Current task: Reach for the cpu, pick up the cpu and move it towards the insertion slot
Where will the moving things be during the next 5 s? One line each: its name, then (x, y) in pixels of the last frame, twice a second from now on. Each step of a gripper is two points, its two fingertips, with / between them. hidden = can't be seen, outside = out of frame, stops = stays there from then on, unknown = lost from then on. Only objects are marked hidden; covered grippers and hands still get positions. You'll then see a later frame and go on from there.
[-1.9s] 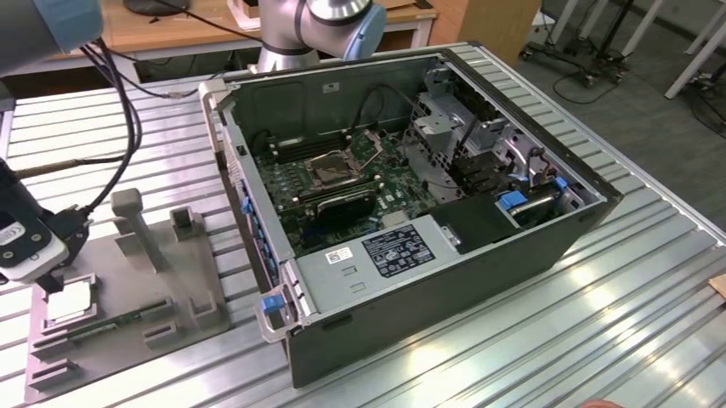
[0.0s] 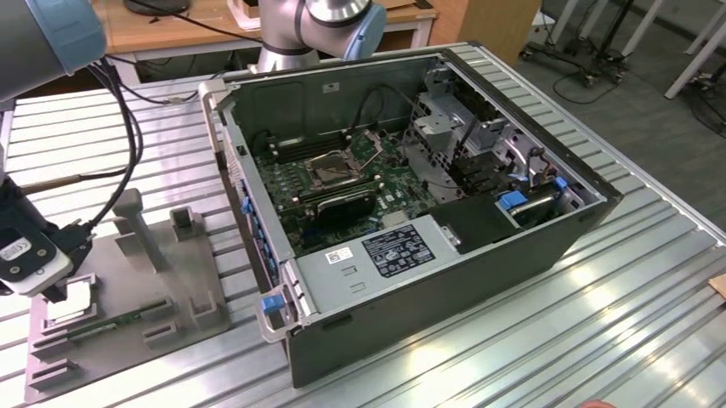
gripper: (79, 305)/(79, 305) (81, 306)/(81, 306) (81, 306)/(81, 306) (81, 306)/(81, 306) (82, 306)/(81, 306) (92, 302)/(70, 310) (100, 299)/(61, 313) (104, 296)/(54, 314) stops

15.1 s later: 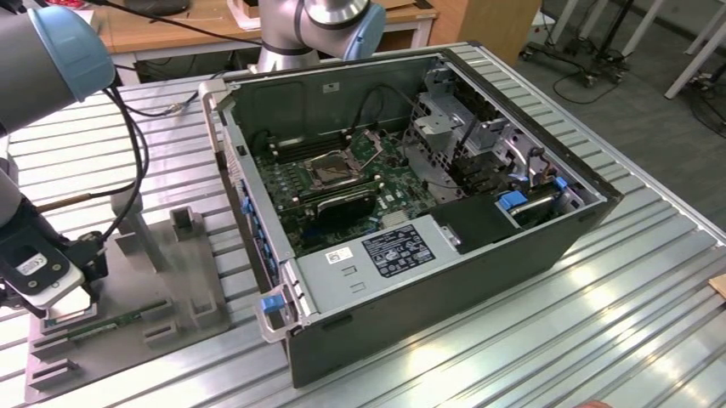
silver square CPU: (69, 301) (69, 301) (69, 301) (69, 301) (64, 297) (60, 292) (55, 287) (50, 282) stops
gripper: (110, 302)/(66, 319) (107, 303)/(69, 318) (107, 303)/(69, 318) (107, 303)/(69, 318) (105, 302)/(67, 316) (102, 298)/(63, 313) (96, 293)/(56, 307) (92, 288)/(50, 303) stops

